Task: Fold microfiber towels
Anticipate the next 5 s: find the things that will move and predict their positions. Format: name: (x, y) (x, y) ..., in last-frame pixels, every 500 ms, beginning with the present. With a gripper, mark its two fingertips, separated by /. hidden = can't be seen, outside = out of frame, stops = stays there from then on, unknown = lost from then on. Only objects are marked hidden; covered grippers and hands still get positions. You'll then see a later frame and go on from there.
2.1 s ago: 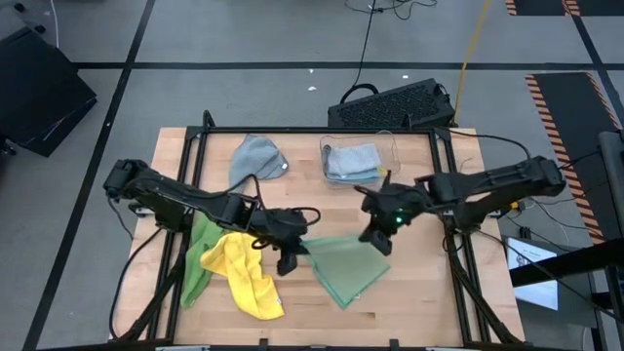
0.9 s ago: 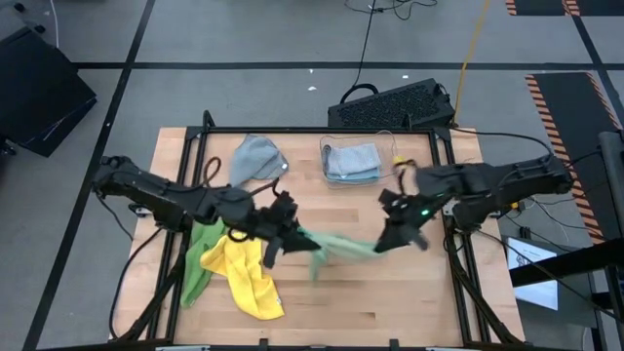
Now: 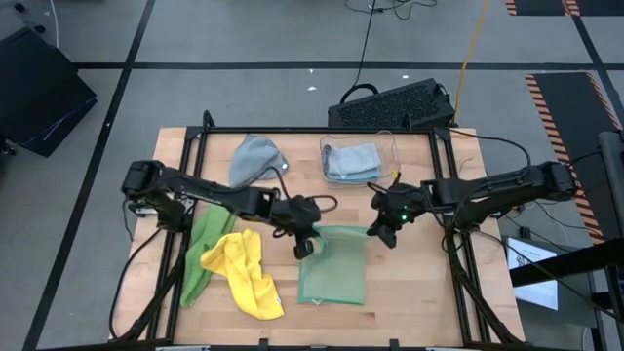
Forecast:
mint green towel: (334, 264) (329, 257) (325, 255) (325, 260) (325, 264) (326, 266) stops
robot's left gripper: (319, 235)/(319, 235) (298, 223)/(298, 224) (298, 215)/(298, 216) (298, 235)/(298, 236) (304, 252)/(304, 253) (306, 270)/(306, 271) (305, 278)/(305, 278) (305, 276)/(305, 280) (296, 280)/(299, 292) (305, 241)/(310, 249) (295, 234)/(304, 248)
robot's right gripper: (366, 234)/(366, 234) (354, 224)/(354, 224) (347, 218)/(347, 218) (346, 229)/(346, 229) (352, 246)/(352, 246) (355, 263)/(355, 263) (355, 270)/(355, 270) (362, 277)/(362, 274) (370, 285)/(370, 281) (354, 269)/(355, 266) (355, 259)/(357, 256)

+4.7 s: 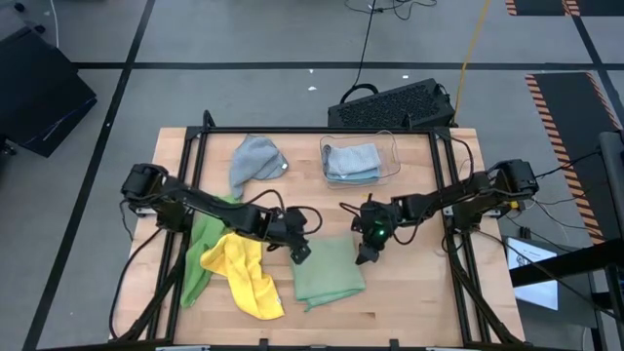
robot's left gripper: (300, 233)/(307, 243) (295, 235)/(301, 249) (290, 238)/(295, 251) (277, 245)/(283, 257) (295, 239)/(300, 251) (298, 232)/(302, 245) (297, 227)/(304, 239) (291, 233)/(299, 246) (290, 240)/(298, 256) (294, 243)/(299, 256) (292, 251)/(295, 264)
robot's right gripper: (356, 264)/(357, 260) (351, 255)/(355, 251) (348, 236)/(356, 232) (348, 234)/(357, 232) (345, 229)/(354, 227) (348, 236)/(356, 231) (349, 238)/(357, 231) (342, 232)/(349, 225) (345, 244)/(354, 237) (341, 242)/(349, 234) (338, 251)/(343, 244)

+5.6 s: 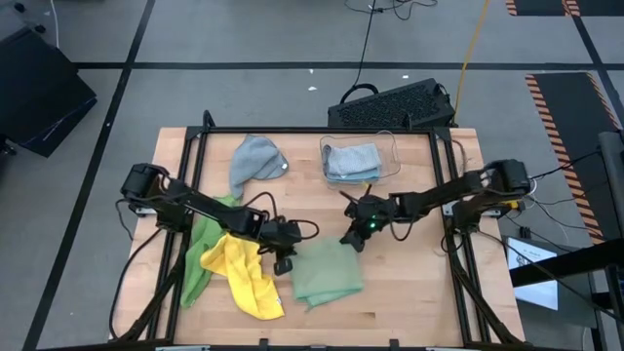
mint green towel: (326, 270) (332, 243) (334, 254) (336, 260) (337, 262) (337, 262) (335, 263) (336, 263) (337, 264) (333, 256) (334, 246)
robot's left gripper: (295, 253)/(296, 254) (308, 235)/(308, 236) (306, 253)/(306, 253) (312, 265)/(312, 269) (313, 270)/(312, 280) (323, 256)/(324, 260) (328, 243)/(329, 246) (313, 246)/(319, 258) (317, 261)/(319, 269) (317, 257)/(317, 258) (319, 246)/(318, 247)
robot's right gripper: (339, 241)/(340, 241) (348, 219)/(348, 219) (354, 236)/(354, 236) (360, 250)/(360, 247) (371, 270)/(370, 259) (341, 258)/(341, 254) (344, 264)/(344, 263) (357, 254)/(358, 253) (368, 243)/(369, 243) (363, 244)/(368, 237) (349, 231)/(347, 214)

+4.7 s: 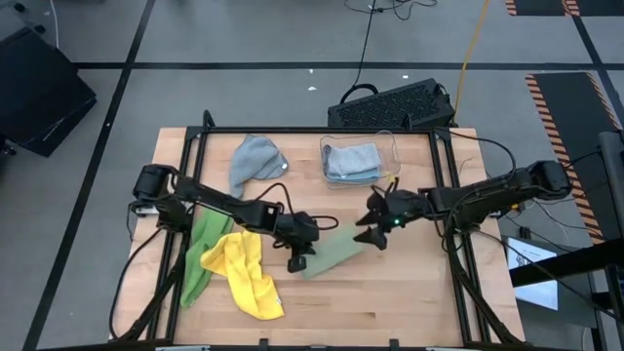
mint green towel: (331, 251) (336, 244) (338, 237) (340, 231) (344, 206) (347, 181) (351, 156) stops
robot's left gripper: (314, 252)/(314, 253) (322, 242)/(322, 243) (325, 236)/(325, 237) (321, 224)/(321, 225) (334, 190)/(334, 192) (338, 143)/(338, 145) (339, 150)/(339, 153) (339, 148)/(339, 153) (333, 133)/(336, 145) (315, 111)/(320, 117) (287, 134)/(290, 136)
robot's right gripper: (352, 238)/(355, 225) (350, 234)/(346, 216) (353, 233)/(345, 215) (351, 230)/(349, 223) (360, 195)/(360, 194) (360, 149)/(361, 148) (361, 151)/(361, 150) (362, 154)/(364, 152) (365, 151)/(371, 145) (361, 132)/(368, 128) (347, 146)/(347, 146)

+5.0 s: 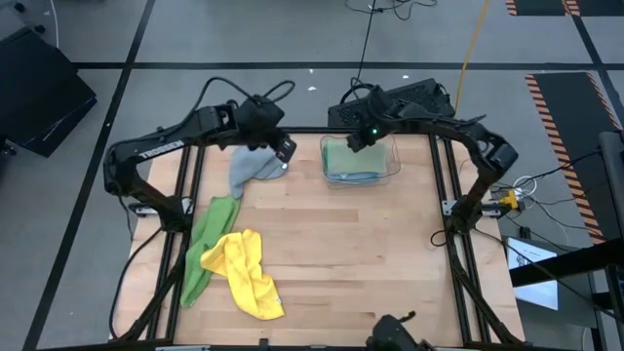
robot's left gripper: (287, 134)/(290, 136) (288, 153)/(289, 153) (281, 167)/(281, 167) (276, 190)/(277, 191) (270, 207)/(271, 207) (270, 205)/(271, 206) (270, 204)/(271, 205) (270, 204)/(271, 205) (270, 199)/(271, 200) stops
robot's right gripper: (347, 146)/(347, 146) (344, 154)/(344, 154) (356, 141)/(356, 140) (401, 130)/(401, 130) (399, 145)/(399, 145) (396, 157)/(396, 157) (398, 150)/(398, 150) (390, 147)/(390, 147) (383, 141)/(392, 141) (385, 148)/(389, 148) (388, 160)/(389, 160)

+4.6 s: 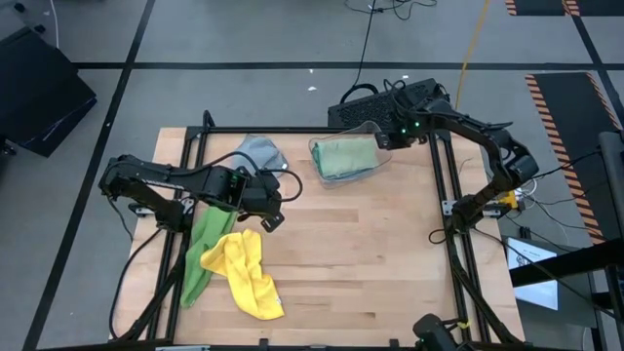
mint green towel: (345, 157) (349, 162) (353, 168) stops
clear plastic container: (350, 155) (354, 161) (358, 168) stops
folded light blue towels: (344, 161) (348, 166) (351, 172) stops
gray-blue towel: (255, 162) (255, 162) (255, 162) (255, 162) (255, 162) (255, 162) (255, 162) (257, 162) (260, 164) (267, 173) (280, 192)
robot's left gripper: (270, 197)/(272, 199) (270, 196)/(272, 198) (270, 196)/(272, 198) (270, 201)/(271, 203) (269, 198)/(271, 200) (250, 178)/(259, 186) (227, 183)/(239, 189) (242, 182)/(243, 182) (242, 184)/(249, 186) (263, 178)/(263, 178) (273, 173)/(273, 173)
robot's right gripper: (386, 149)/(387, 149) (392, 161)/(393, 161) (395, 166)/(399, 166) (392, 177)/(396, 177) (395, 165)/(405, 166) (397, 156)/(405, 155) (398, 157)/(404, 153) (397, 156)/(403, 151) (395, 147)/(398, 146) (385, 147)/(385, 147) (356, 188)/(358, 185)

